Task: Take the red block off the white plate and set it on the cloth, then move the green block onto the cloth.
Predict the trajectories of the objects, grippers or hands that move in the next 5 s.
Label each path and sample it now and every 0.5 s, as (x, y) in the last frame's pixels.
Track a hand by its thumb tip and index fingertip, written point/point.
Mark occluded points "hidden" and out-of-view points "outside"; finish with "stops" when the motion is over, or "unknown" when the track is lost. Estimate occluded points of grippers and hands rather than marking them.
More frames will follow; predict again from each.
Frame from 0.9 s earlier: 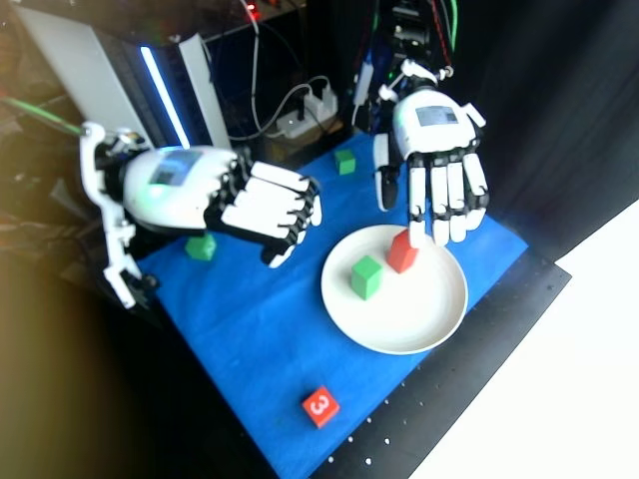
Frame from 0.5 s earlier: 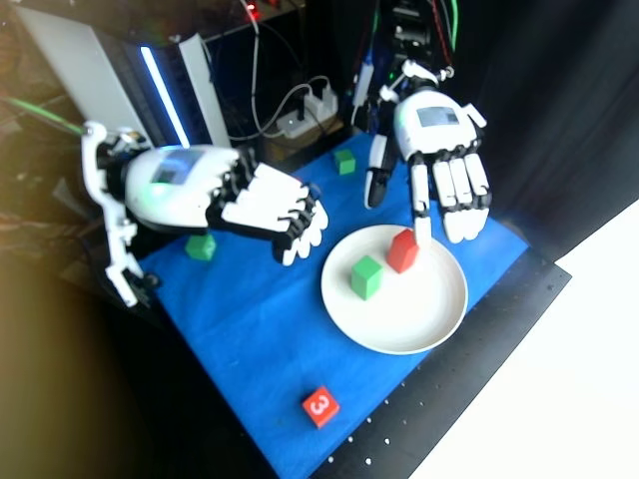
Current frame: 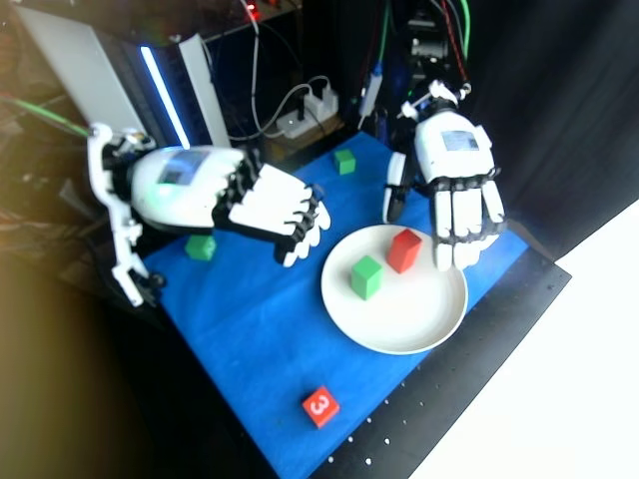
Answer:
red rectangular block: (403, 250) (403, 250) (404, 250) (407, 250) (411, 227) (403, 184) (379, 157) (358, 154) (346, 180) (333, 206) (330, 212)
left robot hand: (268, 229)/(326, 227) (268, 232)/(324, 229) (267, 237)/(326, 228) (267, 237)/(326, 229) (268, 238)/(326, 230) (268, 238)/(325, 232) (266, 239)/(323, 234) (266, 239)/(321, 236) (266, 239)/(321, 236) (266, 239)/(321, 236) (283, 246)/(335, 241)
right robot hand: (389, 221)/(443, 268) (388, 237)/(428, 287) (393, 241)/(416, 282) (398, 240)/(415, 273) (403, 218)/(417, 247) (392, 173)/(409, 198) (370, 149)/(383, 169) (352, 141)/(367, 159) (345, 147)/(370, 169) (337, 153)/(374, 180) (349, 150)/(400, 177)

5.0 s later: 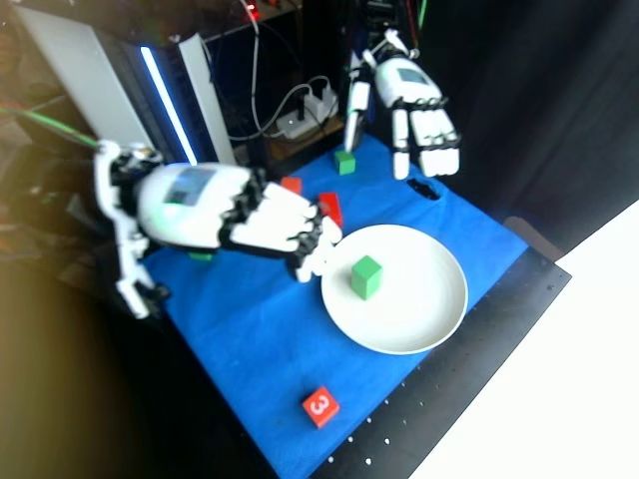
green rectangular block: (366, 277) (366, 277) hidden hidden hidden hidden hidden hidden hidden hidden (241, 272)
left robot hand: (283, 246)/(335, 241) (334, 246)/(380, 239) (361, 269)/(409, 260) (361, 275)/(405, 266) (361, 280)/(401, 271) (359, 279)/(387, 272) (351, 268)/(384, 258) (322, 243)/(358, 228) (268, 244)/(303, 230) (251, 237)/(287, 225) (246, 226)/(282, 216)
right robot hand: (349, 150)/(400, 177) (366, 145)/(424, 166) (369, 146)/(423, 165) (367, 145)/(422, 166) (365, 144)/(421, 166) (367, 145)/(422, 166) (369, 145)/(425, 166) (373, 144)/(427, 163) (375, 142)/(428, 160) (376, 139)/(430, 156) (376, 135)/(431, 152)

